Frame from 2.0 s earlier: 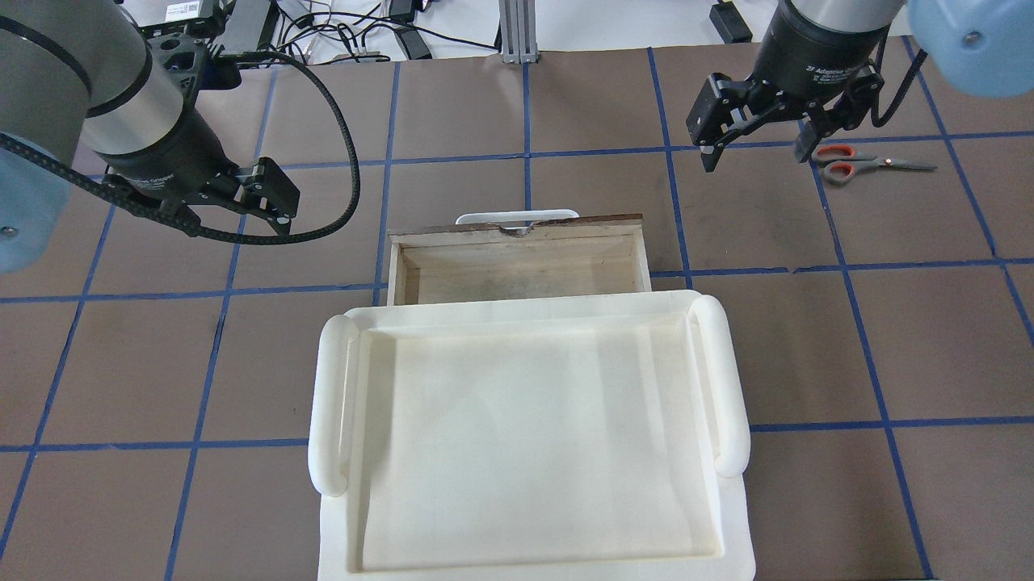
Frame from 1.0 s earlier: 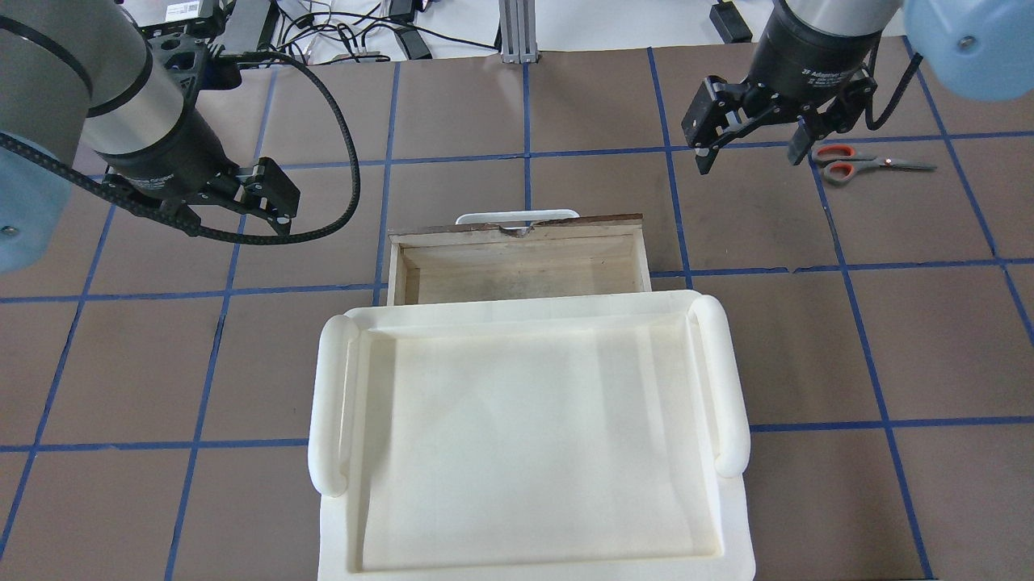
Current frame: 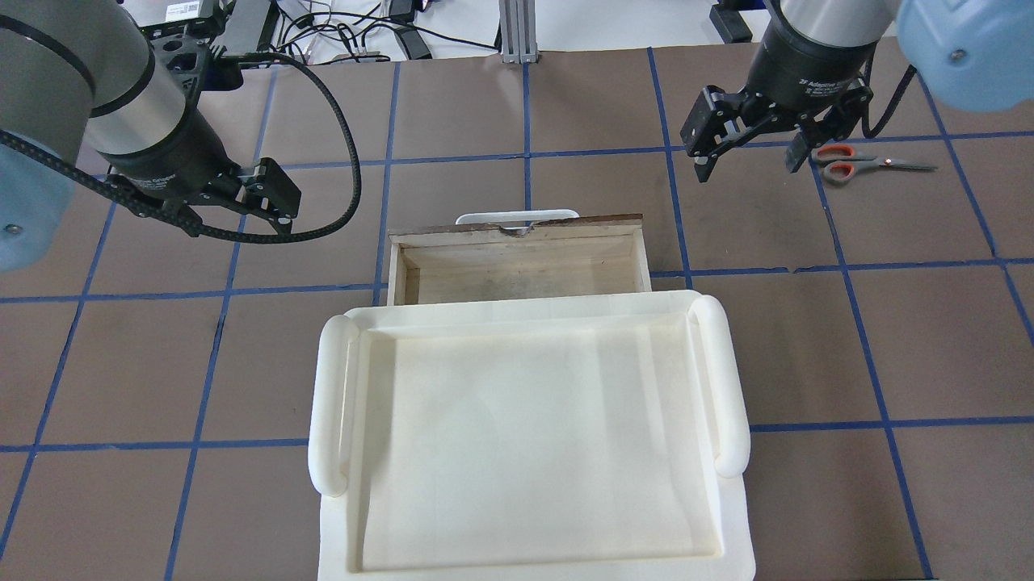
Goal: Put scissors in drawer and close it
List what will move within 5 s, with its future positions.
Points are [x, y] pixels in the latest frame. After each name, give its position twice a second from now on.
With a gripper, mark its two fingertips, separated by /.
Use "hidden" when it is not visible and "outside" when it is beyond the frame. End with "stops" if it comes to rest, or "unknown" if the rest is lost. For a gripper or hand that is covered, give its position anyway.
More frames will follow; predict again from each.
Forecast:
robot's right gripper: [705, 175]/[787, 165] [727, 180]/[800, 155] [820, 207]/[869, 173] [896, 215]/[917, 171] [913, 207]/[919, 158] [899, 191]/[903, 144] [894, 183]/[895, 138] [887, 190]/[881, 149] [885, 189]/[880, 151] [880, 188]/[876, 152] [880, 181]/[878, 151]

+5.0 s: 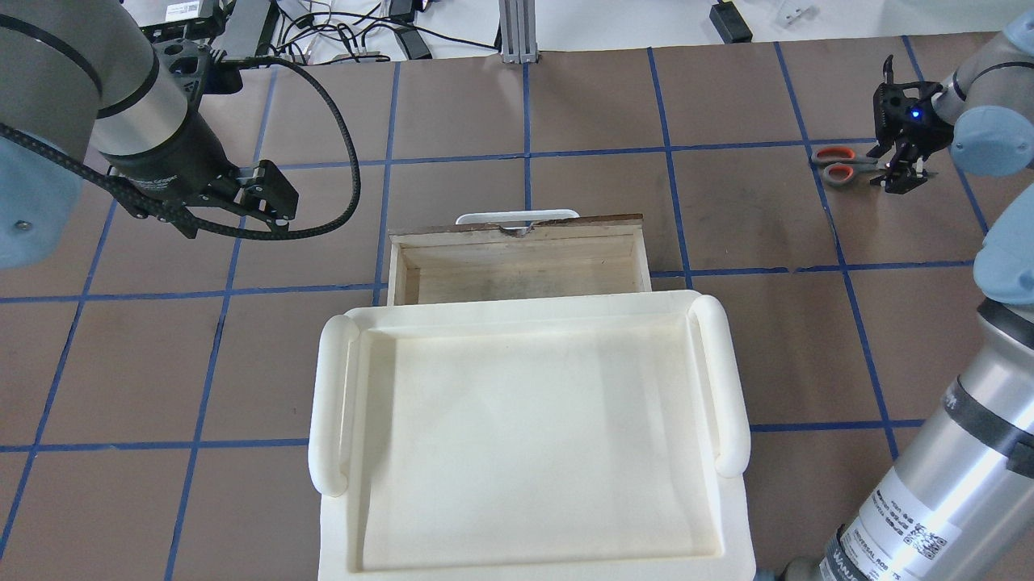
orange-handled scissors: [864, 165] [866, 166] [874, 158] [874, 141] [864, 122] [817, 118] [690, 156] [584, 213] [516, 259] [505, 270] [503, 274]
robot's right gripper: [880, 180]/[878, 151] [879, 172]/[878, 157] [886, 165]/[885, 149] [907, 142]/[905, 125] [904, 114]/[897, 94] [845, 121]/[834, 100] [712, 159]/[703, 138] [588, 220]/[584, 198] [534, 269]/[530, 247] [526, 279]/[523, 256] [522, 278]/[519, 256]

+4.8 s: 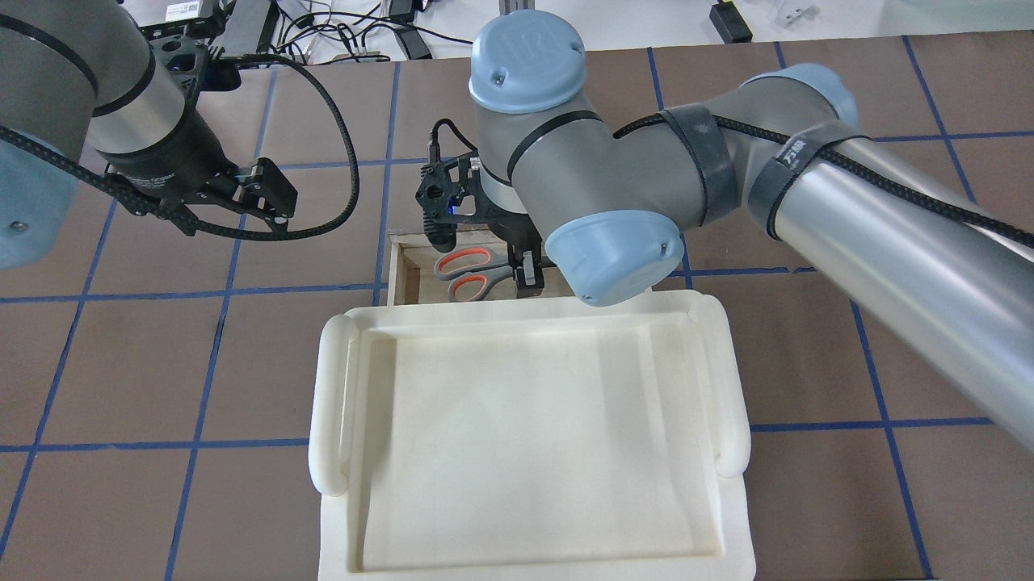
robot's left gripper: [200, 230]/[283, 230] [199, 230]/[282, 230] [199, 230]/[282, 231] [200, 231]/[283, 231] [201, 229]/[284, 230] [194, 223]/[277, 223] [201, 181]/[283, 180] [270, 153]/[346, 153] [364, 168]/[431, 163] [432, 195]/[493, 187] [447, 212]/[506, 206]
robot's right gripper: [525, 279]/[521, 257] [521, 278]/[518, 257] [521, 286]/[517, 253] [526, 291]/[518, 227] [582, 234]/[583, 167] [686, 187]/[707, 118] [694, 179]/[745, 121] [693, 181]/[765, 141] [697, 196]/[784, 177] [703, 201]/[792, 183] [704, 195]/[792, 174]

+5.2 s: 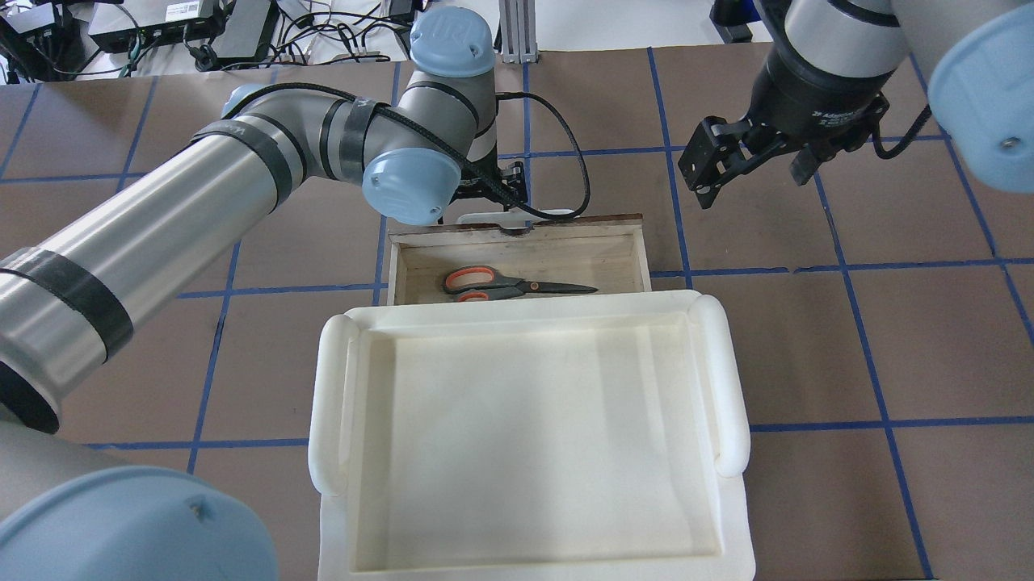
orange-handled scissors: [506, 286] [506, 289] [505, 297] [502, 305] [502, 310] [502, 310] [502, 310] [502, 311] hidden hidden hidden
wooden drawer with white handle: [519, 271] [519, 274] [518, 282] [515, 290] [515, 295] [515, 295] [515, 295] [515, 296] [516, 306] [517, 316] [517, 327]
robot's left gripper: [444, 216]/[504, 211] [439, 219]/[501, 214] [438, 225]/[501, 220] [433, 237]/[497, 232] [431, 234]/[495, 229] [443, 210]/[506, 201] [449, 230]/[512, 221] [446, 244]/[510, 236] [446, 256]/[510, 249] [445, 268]/[509, 263] [442, 283]/[507, 278]

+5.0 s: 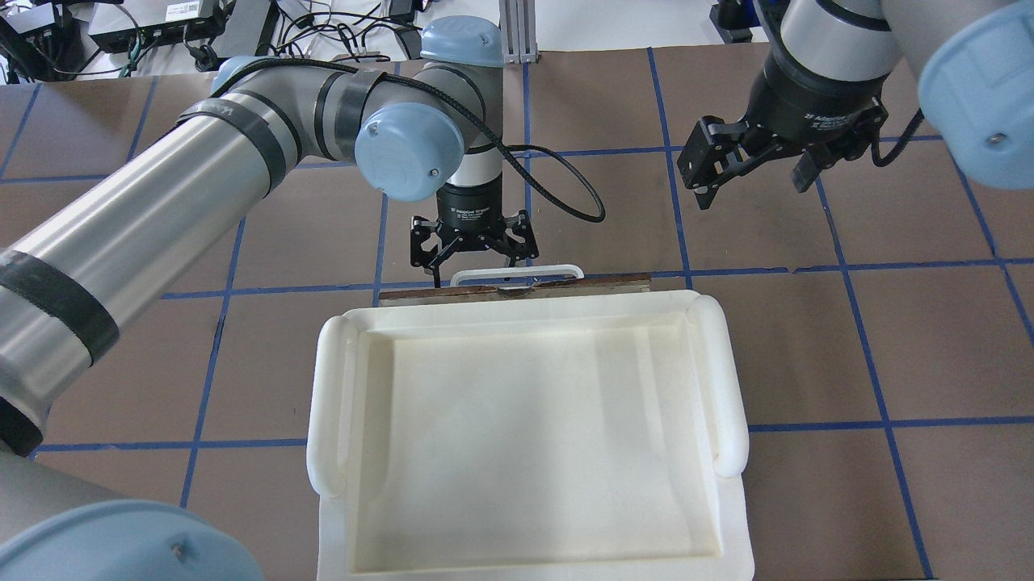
wooden drawer with white handle: [517, 328] [519, 341] [519, 356] hidden hidden hidden hidden hidden hidden hidden hidden
robot's left gripper: [442, 284]/[507, 279] [441, 298]/[506, 295] [435, 309]/[501, 306] [434, 319]/[501, 316] [437, 326]/[504, 323] [423, 295]/[491, 289] [370, 204]/[440, 195] [309, 131]/[383, 122] [248, 112]/[326, 109] [213, 135]/[292, 135] [197, 142]/[279, 139]

